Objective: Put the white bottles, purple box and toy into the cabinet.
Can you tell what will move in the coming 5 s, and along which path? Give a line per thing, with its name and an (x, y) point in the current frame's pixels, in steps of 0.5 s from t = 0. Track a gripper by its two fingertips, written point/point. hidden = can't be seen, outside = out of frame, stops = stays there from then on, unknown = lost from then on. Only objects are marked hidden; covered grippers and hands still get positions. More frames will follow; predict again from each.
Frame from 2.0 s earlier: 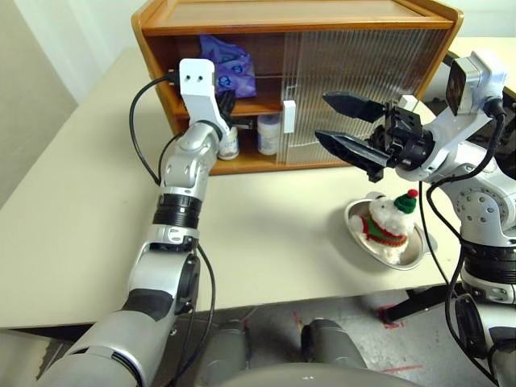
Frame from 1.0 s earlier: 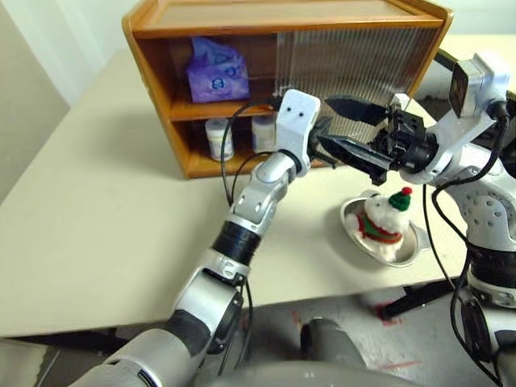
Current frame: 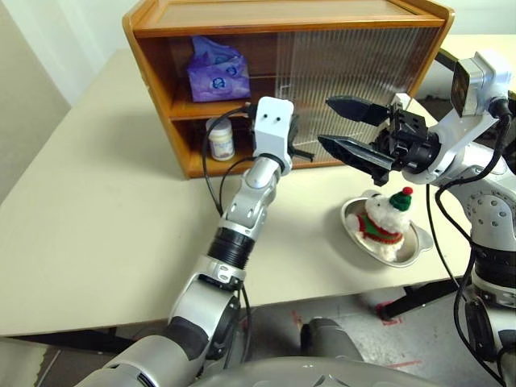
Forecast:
ribbed glass sliding door: (339, 98) (320, 99) (290, 101) (258, 102) (226, 103) (231, 102) (229, 102) (217, 104) stops
ribbed glass sliding door: (348, 98) (347, 98) (346, 98) (346, 98) (346, 98) (352, 98) (351, 98) (338, 96) (339, 96) (341, 96) (331, 96)
left gripper: (289, 112)/(296, 114) (268, 111)/(275, 113) (239, 111)/(247, 112) (209, 111)/(217, 113) (179, 112)/(187, 113) (190, 110)/(215, 112) (263, 85)/(295, 101) (262, 90)/(295, 108) (254, 90)/(288, 107) (245, 90)/(281, 107) (243, 88)/(279, 105)
right gripper: (318, 137)/(326, 101) (318, 139)/(325, 102) (317, 138)/(323, 102) (315, 138)/(320, 102) (313, 138)/(317, 102) (309, 139)/(314, 103) (327, 127)/(337, 93) (380, 127)/(406, 112) (390, 122)/(406, 107) (400, 116)/(406, 102) (388, 117)/(391, 104)

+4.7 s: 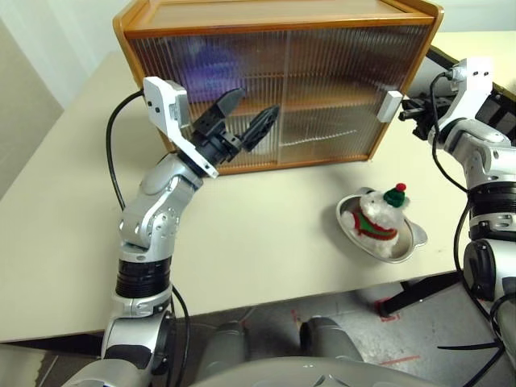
ribbed glass sliding door: (220, 104) (214, 105) (208, 106) (196, 108) (199, 107) (202, 106) (203, 106) (205, 106) (203, 106) stops
ribbed glass sliding door: (341, 96) (324, 97) (308, 97) (284, 99) (242, 102) (216, 104) (213, 104) (214, 104) (212, 105) stops
white plush bear with green hat: (377, 220) (372, 219) (367, 218) (357, 215) (360, 216) (361, 217) (364, 218) (365, 219) (363, 218) stops
steel bowl with ears: (377, 227) (372, 225) (368, 224) (359, 221) (361, 223) (363, 223) (365, 225) (366, 226) (364, 225) (358, 222) (360, 223)
right gripper: (399, 116)/(402, 102) (380, 117)/(383, 104) (361, 118)/(364, 106) (338, 116)/(341, 105) (304, 119)/(306, 106) (285, 121)/(284, 109) (296, 108)/(294, 99) (327, 101)/(337, 92) (363, 142)/(391, 128) (374, 207)/(400, 192) (368, 218)/(392, 203)

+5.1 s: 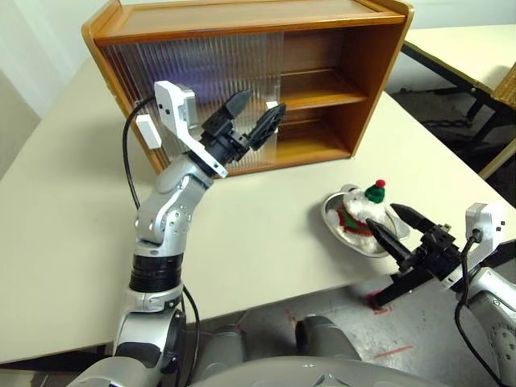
white plush bear with green hat: (360, 217) (363, 215) (366, 214) (379, 173) (373, 100) (349, 77) (331, 72) (324, 68) (322, 66) (318, 63) (314, 62)
left gripper: (251, 90)/(285, 103) (249, 89)/(284, 102) (247, 88)/(282, 101) (248, 89)/(283, 102) (248, 89)/(284, 103) (244, 89)/(281, 102) (240, 88)/(277, 100) (236, 89)/(274, 101) (233, 90)/(271, 102) (235, 90)/(273, 102) (241, 91)/(278, 103)
right gripper: (366, 219)/(390, 204) (368, 218)/(386, 207) (370, 217)/(382, 210) (380, 178)/(388, 173) (373, 106)/(381, 102) (349, 81)/(358, 78) (331, 76)/(339, 73) (324, 71)/(332, 68) (323, 72)/(334, 62) (328, 59)/(349, 46) (353, 79)/(375, 69)

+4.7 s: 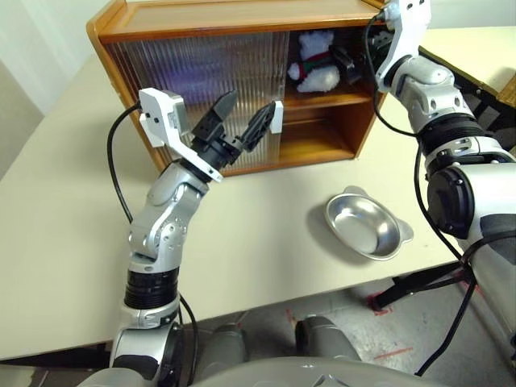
steel bowl with ears: (365, 225) (364, 225) (362, 224) (362, 224) (364, 225) (364, 225) (364, 225) (360, 224) (352, 198) (345, 167) (334, 143)
left gripper: (236, 90)/(275, 102) (244, 92)/(281, 104) (252, 94)/(286, 106) (249, 94)/(285, 106) (244, 94)/(279, 106) (243, 92)/(278, 105) (244, 92)/(279, 105) (244, 92)/(279, 105) (242, 90)/(278, 103) (240, 88)/(277, 101) (236, 86)/(274, 100)
right gripper: (332, 50)/(359, 36) (367, 98)/(387, 91) (401, 145)/(414, 145) (415, 185)/(432, 168) (410, 214)/(427, 195) (401, 225)/(415, 206) (393, 240)/(407, 219) (395, 239)/(400, 226) (389, 212)/(391, 204) (380, 181)/(383, 173) (366, 156)/(368, 149)

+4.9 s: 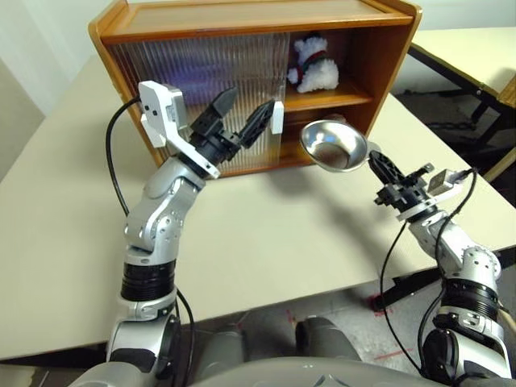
ribbed glass sliding door: (205, 106) (207, 105) (208, 105) (217, 104) (232, 101) (233, 101) (231, 102) (221, 104) (220, 103) (235, 101) (241, 101)
ribbed glass sliding door: (214, 104) (216, 104) (218, 103) (226, 102) (242, 100) (244, 100) (241, 101) (230, 103) (230, 102) (245, 100) (251, 100)
white plush bear with green hat: (314, 65) (317, 65) (319, 64) (327, 64) (344, 66) (346, 66) (343, 66) (331, 65) (331, 65) (347, 67) (353, 67)
steel bowl with ears: (335, 144) (327, 138) (318, 133) (316, 128) (323, 130) (326, 131) (325, 132) (316, 132) (316, 131) (328, 133) (333, 133)
left gripper: (237, 86)/(274, 100) (234, 86)/(272, 99) (230, 86)/(269, 97) (225, 83)/(265, 95) (220, 83)/(259, 94) (220, 83)/(260, 94) (225, 79)/(265, 90) (224, 86)/(263, 96) (213, 90)/(251, 98) (203, 91)/(242, 99) (203, 92)/(241, 100)
right gripper: (368, 158)/(371, 151) (355, 149)/(358, 141) (342, 139)/(345, 132) (337, 133)/(340, 126) (344, 134)/(346, 126) (347, 144)/(355, 127) (358, 153)/(367, 131) (322, 161)/(337, 152) (271, 145)/(295, 124) (259, 133)/(273, 123) (283, 124)/(289, 120)

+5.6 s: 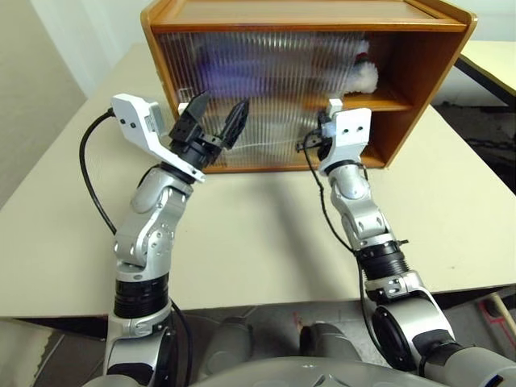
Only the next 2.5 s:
ribbed glass sliding door: (239, 101) (225, 102) (217, 103) (219, 103) stops
ribbed glass sliding door: (279, 100) (330, 98) (339, 97) stops
white plush bear with green hat: (352, 67) (335, 65) (326, 65) (329, 66) stops
steel bowl with ears: (332, 133) (319, 131) (312, 131) stops
left gripper: (209, 91)/(248, 99) (214, 93)/(252, 101) (217, 95)/(254, 103) (210, 125)/(246, 134) (155, 168)/(193, 169) (143, 193)/(184, 191)
right gripper: (318, 118)/(323, 114) (366, 115)/(373, 113) (379, 119)/(388, 117) (370, 138)/(391, 134) (361, 169)/(393, 162) (365, 183)/(400, 175)

